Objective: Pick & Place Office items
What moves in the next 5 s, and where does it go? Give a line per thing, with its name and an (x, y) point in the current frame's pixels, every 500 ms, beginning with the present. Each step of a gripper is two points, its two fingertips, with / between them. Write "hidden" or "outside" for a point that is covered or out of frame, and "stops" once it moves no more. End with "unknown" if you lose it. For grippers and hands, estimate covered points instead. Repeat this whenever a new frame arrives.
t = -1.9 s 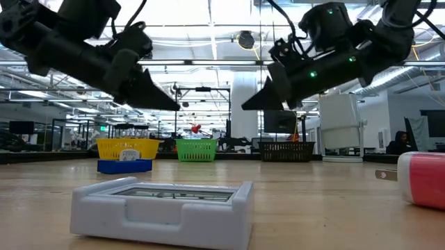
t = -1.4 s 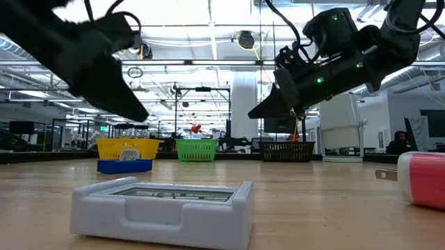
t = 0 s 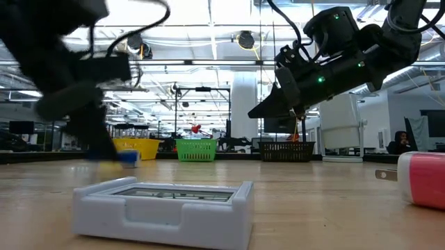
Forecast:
blue stapler: (111, 156) (157, 132) (193, 112) hidden hidden hidden hidden hidden hidden hidden hidden
robot's left gripper: (116, 158)/(116, 161) (161, 120)/(166, 122) (197, 120)/(200, 122) (198, 145)/(199, 148) (199, 134)/(202, 140) (198, 106)/(198, 107) (185, 106)/(186, 106) (182, 84)/(182, 84) (171, 85)/(170, 85) (165, 102)/(164, 101) (165, 105)/(164, 105)
robot's right gripper: (249, 115)/(249, 115) (249, 115)/(249, 115) (249, 115)/(249, 115) (249, 115)/(249, 115) (249, 115)/(249, 115) (249, 115)/(249, 115) (249, 115)/(249, 115) (248, 114)/(249, 114) (246, 101)/(246, 101) (248, 100)/(248, 100) (241, 92)/(241, 93)

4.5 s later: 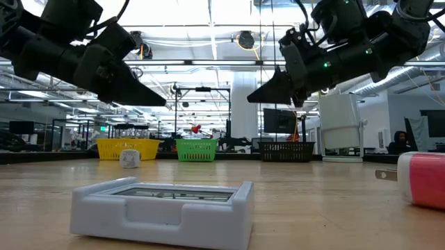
pink and white wall charger: (422, 179) (422, 179) (422, 179) (422, 179) (422, 179) (422, 179) (422, 179) (428, 178) (380, 169) (331, 159) (311, 159)
robot's right gripper: (248, 100)/(248, 100) (241, 92)/(241, 93) (259, 95)/(259, 96) (332, 62)/(319, 81) (377, 49)/(363, 80) (437, 51)/(410, 97) outside/(434, 152) outside (425, 137)/(411, 145) (322, 143)/(319, 142) (313, 160)/(312, 157)

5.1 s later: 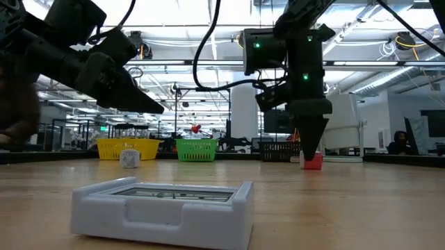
pink and white wall charger: (311, 160) (299, 160) (299, 160) (297, 148) (294, 137) hidden hidden hidden hidden hidden hidden
robot's left gripper: (163, 110)/(162, 109) (162, 112)/(161, 111) (162, 112)/(161, 112) (162, 113)/(161, 112) (161, 113)/(161, 113) (162, 113)/(161, 112) (161, 113)/(160, 113) (161, 113)/(160, 113) (161, 113)/(160, 113) (160, 109)/(158, 109) (100, 104)/(93, 103)
robot's right gripper: (313, 162)/(312, 158) (305, 132)/(306, 129) (297, 153)/(302, 153) (295, 165)/(299, 164) (293, 155)/(295, 155) (285, 120)/(292, 120) (296, 136)/(304, 135) (291, 132)/(301, 130) (279, 107)/(280, 107) (270, 95)/(270, 95) (273, 92)/(273, 92)

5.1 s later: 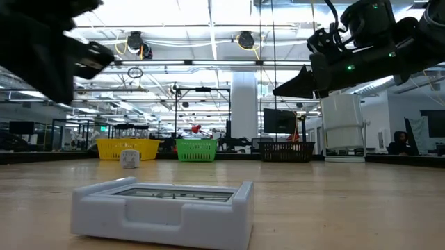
robot's left gripper: (72, 102)/(64, 100) outside outside outside outside outside outside outside outside outside outside

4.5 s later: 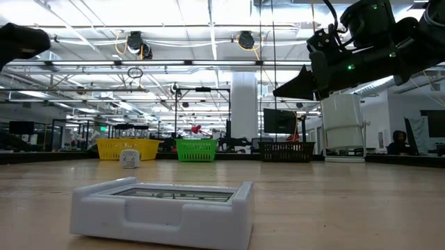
red stapler: hidden hidden hidden hidden hidden hidden (25, 101) (83, 103) (180, 108) (202, 131) hidden
robot's left gripper: outside outside outside outside outside outside outside (100, 93)/(100, 94) (188, 104)/(191, 105) (199, 137)/(201, 139) (198, 139)/(201, 142)

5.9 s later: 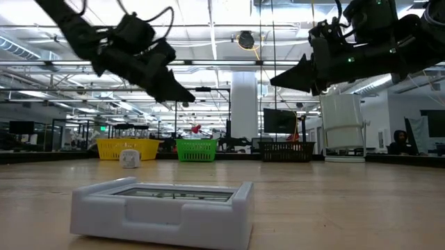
robot's left gripper: (195, 100)/(195, 100) (186, 84)/(186, 84) (186, 84)/(185, 83) (186, 84)/(185, 83) (186, 84)/(185, 83) (185, 85)/(185, 84) (185, 87)/(184, 86) stops
robot's right gripper: (271, 81)/(271, 81) (283, 101)/(283, 101) (328, 90)/(328, 90) (398, 67)/(398, 69) outside outside outside outside outside outside/(430, 106) (285, 114)/(286, 116)

